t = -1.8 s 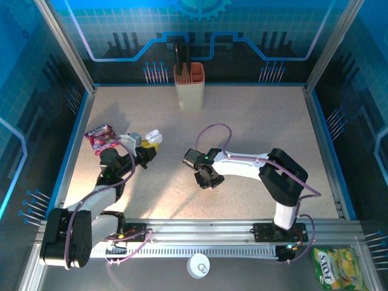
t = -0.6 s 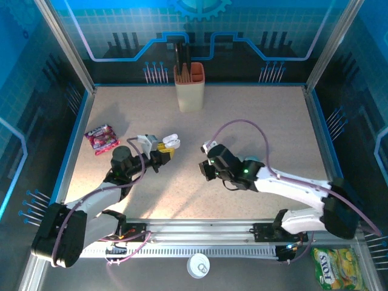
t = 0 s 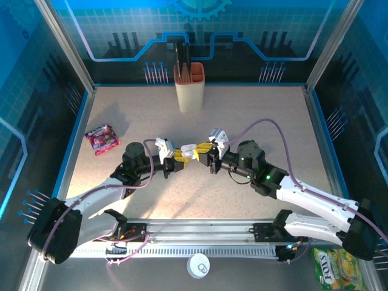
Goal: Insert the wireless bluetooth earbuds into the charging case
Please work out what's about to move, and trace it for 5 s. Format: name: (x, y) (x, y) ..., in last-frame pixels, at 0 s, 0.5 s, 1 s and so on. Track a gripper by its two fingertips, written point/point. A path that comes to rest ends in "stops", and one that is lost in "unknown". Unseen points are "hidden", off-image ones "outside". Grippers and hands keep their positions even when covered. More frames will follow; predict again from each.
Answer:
robot's right gripper: (196, 150)/(198, 148) (187, 152)/(188, 150) (185, 151)/(186, 149) (186, 148)/(188, 145) (185, 148)/(187, 146) (185, 150)/(187, 146) (185, 152)/(190, 144) (187, 153)/(197, 137) (188, 148)/(201, 134) (191, 145)/(203, 131) (193, 135)/(201, 129)

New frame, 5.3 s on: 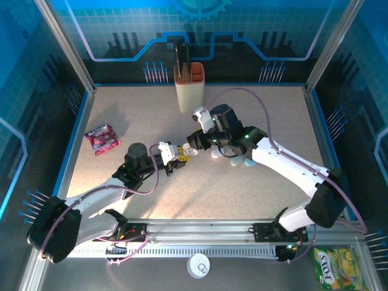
white earbud charging case: (190, 149) (189, 152) (189, 159) (190, 164) (197, 157) (208, 163) (213, 170) stops
robot's left gripper: (189, 152)/(191, 155) (185, 148)/(187, 152) (188, 162)/(188, 166) (189, 166)/(189, 169) (190, 154)/(190, 174) (182, 154)/(188, 176) (180, 156)/(187, 176) (150, 138)/(166, 150) (133, 141)/(151, 144) (131, 138)/(149, 139) (130, 134)/(149, 136)
robot's right gripper: (189, 139)/(194, 135) (193, 149)/(198, 144) (200, 164)/(206, 149) (195, 169)/(196, 158) (196, 163)/(197, 160) (213, 165)/(215, 164) (213, 169)/(222, 169) (243, 136)/(263, 134) (257, 141)/(278, 140) (252, 138)/(272, 136) (252, 137)/(272, 135)

